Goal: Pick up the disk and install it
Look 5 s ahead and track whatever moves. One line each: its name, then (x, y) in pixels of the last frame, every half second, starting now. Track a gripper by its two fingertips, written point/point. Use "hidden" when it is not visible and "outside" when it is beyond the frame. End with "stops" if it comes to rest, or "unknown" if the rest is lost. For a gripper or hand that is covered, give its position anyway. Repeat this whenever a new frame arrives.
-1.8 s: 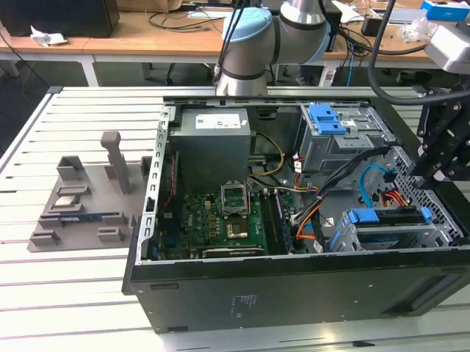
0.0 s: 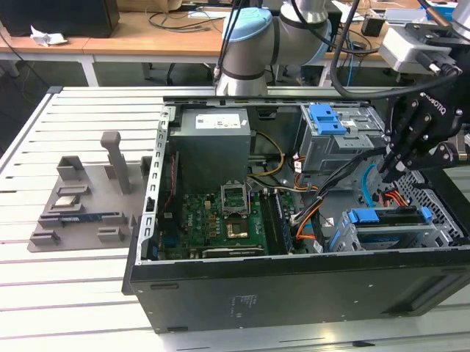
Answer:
black robot gripper: (380, 172)/(386, 183) (380, 173)/(387, 184) (381, 181)/(388, 192) (383, 194)/(390, 204) (382, 198)/(389, 208) (383, 200)/(389, 211) (383, 202)/(390, 212) (383, 203)/(390, 214) stops

